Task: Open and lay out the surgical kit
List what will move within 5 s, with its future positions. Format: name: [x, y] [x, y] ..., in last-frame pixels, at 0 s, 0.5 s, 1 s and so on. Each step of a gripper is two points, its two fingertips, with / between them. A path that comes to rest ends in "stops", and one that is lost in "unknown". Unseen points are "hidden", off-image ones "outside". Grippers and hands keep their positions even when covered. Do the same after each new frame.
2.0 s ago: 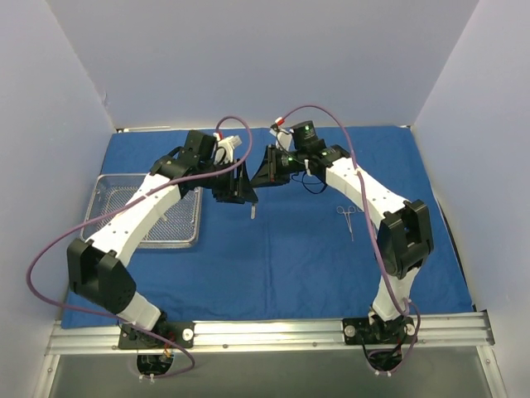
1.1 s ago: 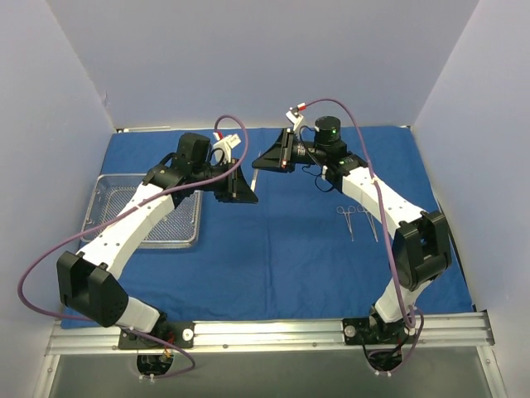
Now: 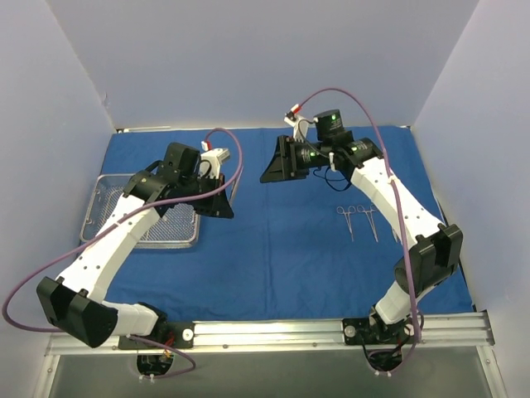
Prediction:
pointed metal tweezers: [236, 188] [255, 202] [267, 186] [265, 176] [265, 185] [265, 191] [264, 191] [263, 192] [263, 193] hidden hidden
left gripper: [234, 216]/[231, 217] [249, 230]/[247, 231] [269, 211]/[268, 213] [270, 201]/[269, 203] [269, 208]/[268, 210] [268, 215]/[267, 217] [267, 215]/[267, 217] [263, 206]/[264, 216] [258, 196]/[262, 216] [226, 174]/[228, 203] [209, 173]/[196, 198]
right gripper: [260, 178]/[262, 182] [264, 182]/[270, 186] [276, 187]/[298, 201] [283, 192]/[300, 199] [275, 194]/[277, 170] [261, 204]/[257, 179] [268, 207]/[265, 185] [265, 202]/[264, 186] [261, 197]/[263, 187] [285, 200]/[286, 197] [316, 205]/[319, 205]

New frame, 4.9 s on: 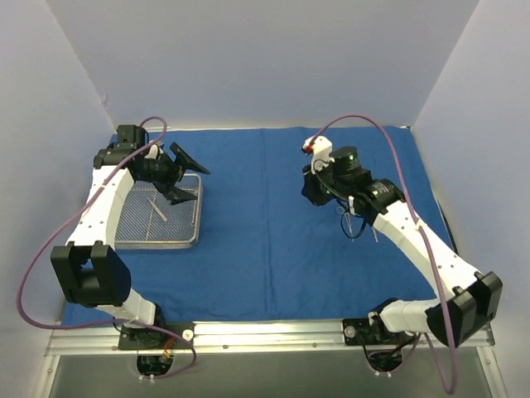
flat metal tweezers: [157, 209] [157, 209] [157, 209] [157, 209] [157, 209] [157, 209] [157, 209] [157, 209] [157, 209] [155, 210] [181, 203]
left gripper: [210, 172]/[198, 198] [202, 177]/[184, 197] [198, 176]/[181, 195] [193, 175]/[178, 193] [192, 174]/[176, 192] [191, 177]/[175, 195] [179, 184]/[164, 199] [164, 194]/[150, 203] [158, 200]/[148, 206] [155, 206]/[151, 208] [180, 199]/[178, 200]
right gripper: [315, 204]/[318, 204] [325, 216]/[329, 215] [325, 219]/[330, 218] [326, 223]/[330, 222] [326, 226]/[332, 225] [324, 226]/[333, 226] [327, 209]/[340, 209] [332, 187]/[348, 187] [337, 181]/[355, 181] [339, 182]/[357, 182] [319, 180]/[332, 181]

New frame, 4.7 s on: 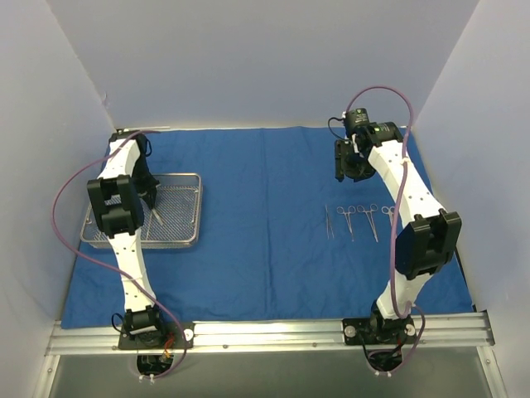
flat metal tweezers: [154, 211] [204, 196] [243, 187] [255, 185] [265, 179] [271, 158] [266, 158] hidden hidden hidden [254, 199]
left gripper: [154, 208]/[152, 209] [203, 191]/[200, 192] [241, 179]/[239, 182] [253, 177]/[244, 183] [259, 174]/[243, 182] [251, 164]/[237, 170] [267, 165]/[256, 167] [268, 166]/[261, 169] [267, 168]/[264, 170] [259, 183]/[257, 185] [245, 216]/[243, 218]
right gripper: [340, 182]/[357, 182] [301, 178]/[310, 180] [266, 180]/[269, 184] [258, 186]/[260, 190] [257, 185]/[259, 188] [263, 161]/[265, 164] [261, 154]/[263, 157] [261, 154]/[262, 158] [259, 152]/[263, 159] [256, 156]/[262, 165] [252, 175]/[257, 178]

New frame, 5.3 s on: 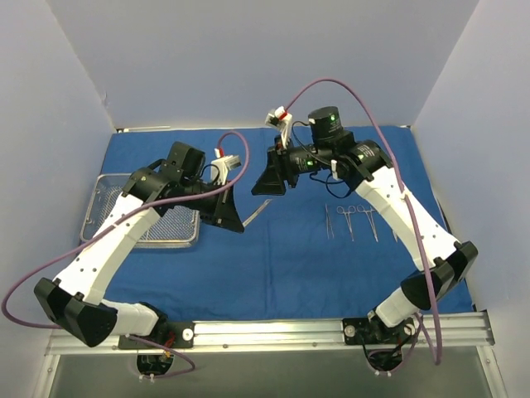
flat metal tweezers: [257, 213] [262, 204] [264, 197] [263, 199] hidden hidden [309, 208] [314, 209] [315, 217] stops
left gripper: [245, 230]/[243, 232] [252, 219]/[251, 222] [258, 209]/[257, 212] [258, 213]/[257, 216] [255, 210]/[254, 214] [236, 170]/[238, 203] [229, 160]/[219, 187] stops
right gripper: [252, 192]/[262, 195] [263, 199]/[273, 192] [269, 209]/[279, 187] [263, 215]/[268, 192] [256, 209]/[257, 204] [268, 204]/[270, 202] [307, 211]/[311, 211] [312, 213]/[315, 212] [314, 222]/[317, 222] [312, 227]/[316, 227] [308, 226]/[322, 226]

